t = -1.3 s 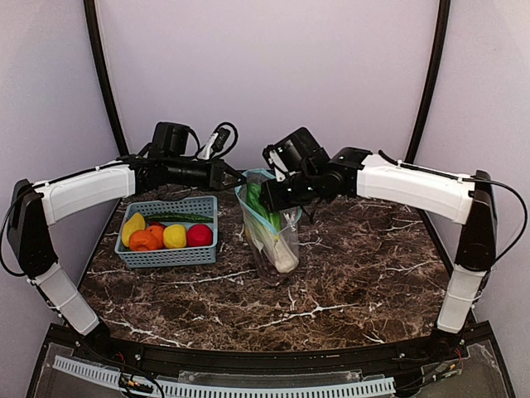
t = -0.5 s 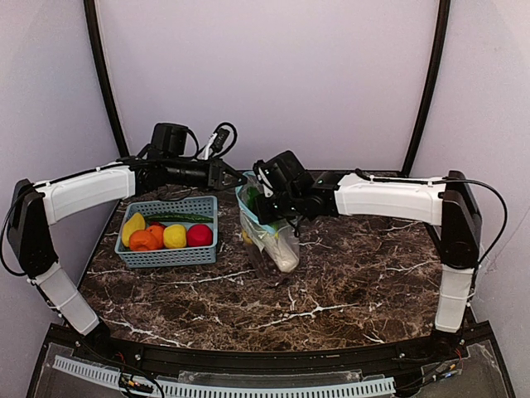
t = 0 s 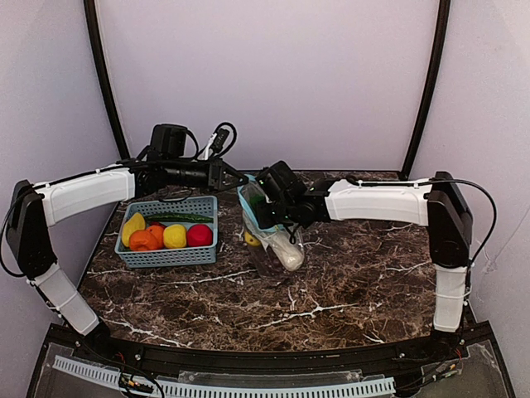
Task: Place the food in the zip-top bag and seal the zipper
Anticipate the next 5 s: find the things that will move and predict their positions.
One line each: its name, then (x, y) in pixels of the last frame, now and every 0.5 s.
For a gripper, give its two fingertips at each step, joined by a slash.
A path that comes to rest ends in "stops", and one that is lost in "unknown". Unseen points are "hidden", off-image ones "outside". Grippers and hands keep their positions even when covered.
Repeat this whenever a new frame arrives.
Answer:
clear zip-top bag: (269, 226) (266, 226) (262, 225) stops
bok choy: (274, 231) (270, 233) (266, 235) (262, 236) (268, 229) (268, 229) (268, 229) (267, 230) (265, 232) stops
left gripper: (248, 178)/(248, 181) (246, 179)/(246, 182) (243, 180)/(243, 182) (240, 181)/(240, 183) (240, 177)/(240, 180) (223, 184)/(223, 187) (206, 190)/(205, 194) (189, 197)/(188, 202) (182, 206)/(175, 214) (178, 215)/(165, 225) (173, 213)/(163, 222)
right gripper: (254, 211)/(258, 219) (261, 208)/(264, 215) (268, 206)/(270, 212) (275, 204)/(276, 208) (277, 197)/(278, 200) (276, 197)/(277, 200) (274, 197)/(275, 200) (272, 197)/(273, 201) (268, 201)/(269, 205) stops

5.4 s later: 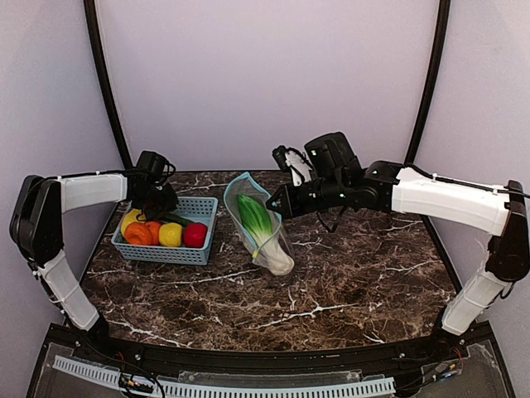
red apple: (195, 235) (198, 229) (199, 223) (199, 221) stops
left gripper: (170, 212)/(161, 221) (177, 215)/(166, 224) (183, 218)/(171, 227) (183, 217)/(171, 227) (182, 217)/(169, 229) (177, 209)/(166, 219) (179, 188)/(175, 196) (184, 205)/(177, 213) (185, 213)/(178, 221) (183, 214)/(176, 222) (175, 207)/(167, 217)

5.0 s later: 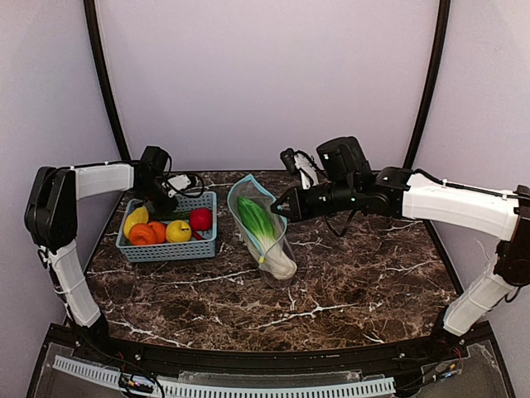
clear zip-top bag: (262, 229) (262, 229) (262, 229) (263, 229) (263, 229) (259, 231) (244, 242) (238, 245) stops
bok choy: (265, 237) (265, 237) (265, 237) (265, 237) (266, 236) (263, 238) (249, 245) (244, 248) stops
green cucumber: (171, 216) (171, 216) (171, 216) (170, 213) (166, 202) (169, 182) (191, 165) (207, 169) (222, 183) (226, 186) (231, 183)
left gripper: (174, 206)/(166, 216) (181, 208)/(173, 218) (185, 214)/(177, 223) (184, 211)/(176, 220) (177, 199)/(171, 207) (180, 178)/(173, 185) (198, 157)/(195, 162) (213, 158)/(212, 162) (228, 174)/(226, 177) (228, 177)/(225, 181) (213, 182)/(206, 189)
right gripper: (270, 206)/(271, 210) (270, 209)/(271, 212) (271, 208)/(271, 211) (272, 207)/(272, 211) (272, 207)/(272, 211) (269, 202)/(270, 205) (258, 179)/(257, 183) (242, 160)/(242, 166) (232, 143)/(230, 147) (226, 146)/(224, 150) (233, 144)/(230, 148)

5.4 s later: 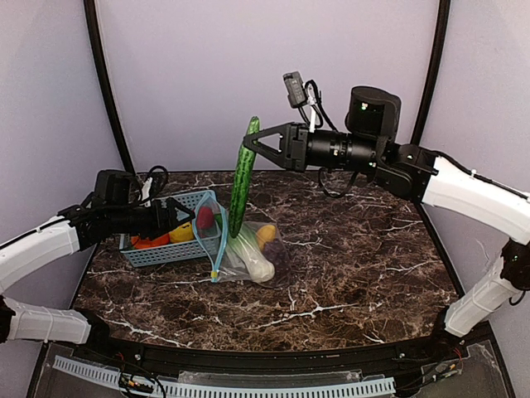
clear zip-top bag: (238, 245) (238, 245) (243, 238) (247, 231) (247, 231) (247, 231) (248, 231) stops
bok choy: (244, 248) (244, 248) (248, 245) (252, 243) (252, 243) (252, 243) (253, 243) (260, 244) stops
green cucumber: (243, 177) (243, 178) (240, 181) (237, 184) (240, 178) (243, 173) (247, 218) (245, 232) (247, 235) (249, 240) (247, 240)
yellow potato: (264, 237) (264, 237) hidden hidden hidden hidden (243, 252) (265, 234) hidden (246, 255) (245, 255)
left gripper: (194, 212)/(190, 218) (200, 222)/(199, 226) (208, 217)/(207, 220) (216, 212)/(216, 214) (217, 211)/(217, 214) (217, 211)/(217, 214) (220, 207)/(220, 209) (224, 206)/(224, 209) (225, 205)/(225, 207) stops
right gripper: (246, 138)/(243, 142) (246, 139)/(243, 143) (241, 143)/(239, 147) (236, 147)/(234, 151) (239, 142)/(236, 145) (242, 136)/(239, 140) (239, 184)/(238, 189) (234, 200)/(233, 205) (234, 203)/(234, 209) (237, 206)/(240, 214) (251, 205)/(253, 211)

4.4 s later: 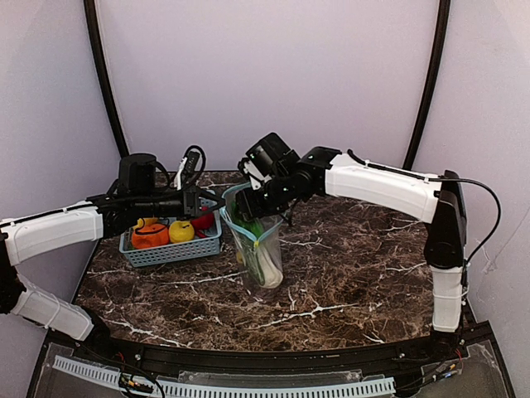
clear zip-top bag: (253, 235) (252, 233) (250, 231) (251, 229) (253, 227) stops
orange pumpkin: (145, 239) (145, 239) (145, 239) (145, 239) (145, 239) (145, 239) (145, 239) (145, 239) (145, 239) (150, 233) (189, 201)
left gripper: (225, 201)/(225, 204) (224, 201)/(224, 204) (224, 201)/(224, 203) (222, 204)/(222, 206) (219, 204)/(218, 207) (209, 189)/(208, 193) (167, 208)/(167, 217) (158, 222)/(158, 234) (156, 228)/(154, 241) (157, 224)/(155, 237) (189, 192)/(192, 207)
right gripper: (234, 206)/(237, 215) (248, 205)/(250, 211) (263, 204)/(264, 208) (263, 200)/(264, 204) stops

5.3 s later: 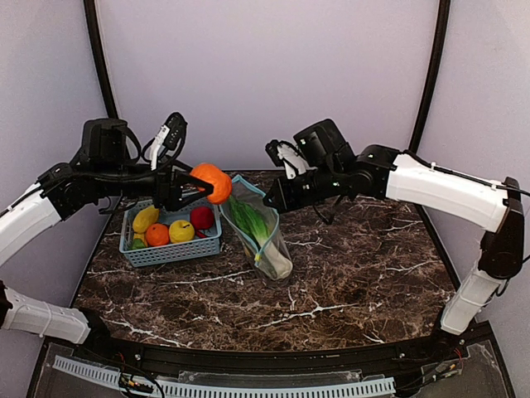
orange pumpkin: (210, 183) (248, 209) (255, 225) (261, 236) (262, 238) stops
left gripper: (207, 174)/(213, 190) (244, 201)/(251, 215) (253, 218)/(260, 231) (255, 224)/(260, 239) (252, 216)/(260, 231) (249, 208)/(260, 223) (208, 185)/(209, 191) (173, 214)/(172, 223) (152, 231)/(147, 243) (153, 239)/(144, 249) (163, 236)/(157, 246)

